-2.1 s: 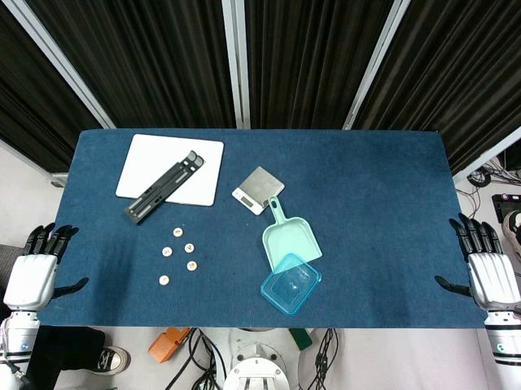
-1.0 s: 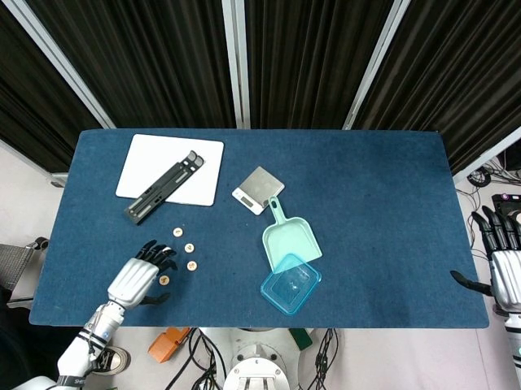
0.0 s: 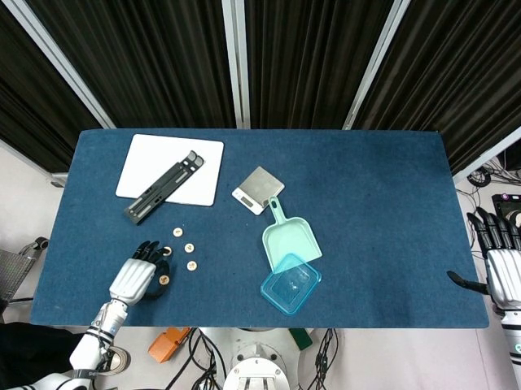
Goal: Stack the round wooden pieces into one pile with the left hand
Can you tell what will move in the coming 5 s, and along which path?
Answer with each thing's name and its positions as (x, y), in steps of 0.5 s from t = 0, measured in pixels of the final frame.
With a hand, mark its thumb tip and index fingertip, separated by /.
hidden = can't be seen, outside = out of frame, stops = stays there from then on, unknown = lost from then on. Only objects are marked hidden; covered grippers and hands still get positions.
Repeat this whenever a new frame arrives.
round wooden piece: (164, 280) (164, 268) (167, 254) (166, 250) (165, 250) (165, 250) (165, 250) (165, 250) hidden hidden hidden
round wooden piece: (189, 248) (189, 248) (189, 248) (189, 248) (189, 248) (189, 248) (189, 248) (189, 248) (189, 248) (188, 247) (178, 247)
left robot hand: (164, 286)/(166, 274) (165, 274)/(166, 262) (167, 260)/(169, 247) (167, 257)/(169, 244) (167, 257)/(168, 245) (166, 256)/(168, 244) (171, 255)/(173, 241) (183, 253)/(185, 237) (189, 255)/(191, 240) (188, 253)/(190, 241) (178, 253)/(178, 241)
right robot hand: (448, 272)/(467, 214) (450, 269)/(472, 211) (454, 267)/(476, 209) (454, 268)/(476, 209) stops

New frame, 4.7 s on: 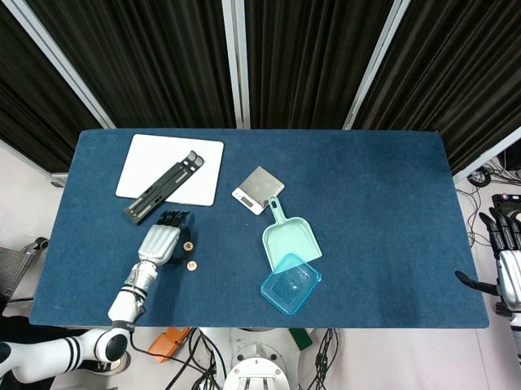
round wooden piece: (188, 246) (171, 248) (165, 249) stops
left robot hand: (188, 253)/(189, 240) (171, 254)/(171, 242) (166, 255)/(165, 243) (165, 255)/(164, 242) (171, 249)/(170, 234) (178, 241)/(176, 224) (178, 239)/(178, 221) (177, 239)/(178, 225) (177, 237)/(177, 224) (175, 233)/(173, 220) (170, 244)/(168, 232)

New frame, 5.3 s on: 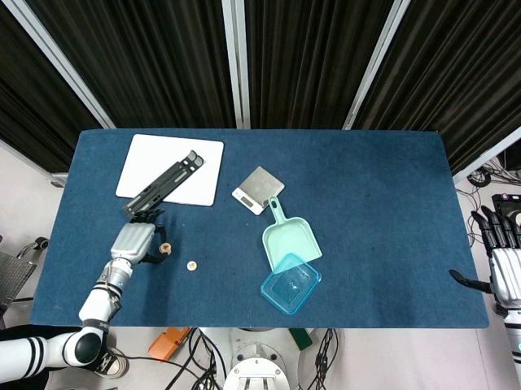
round wooden piece: (191, 266) (191, 266) (191, 266) (191, 266) (191, 266) (191, 266) (191, 266) (191, 266) (191, 264) (184, 254) (165, 244)
left robot hand: (166, 253)/(164, 241) (165, 254)/(162, 242) (164, 254)/(161, 241) (163, 254)/(162, 241) (161, 256)/(161, 241) (183, 265)/(186, 248) (193, 272)/(197, 256) (190, 272)/(194, 258) (188, 270)/(191, 257) (183, 260)/(184, 248) (163, 251)/(163, 238)

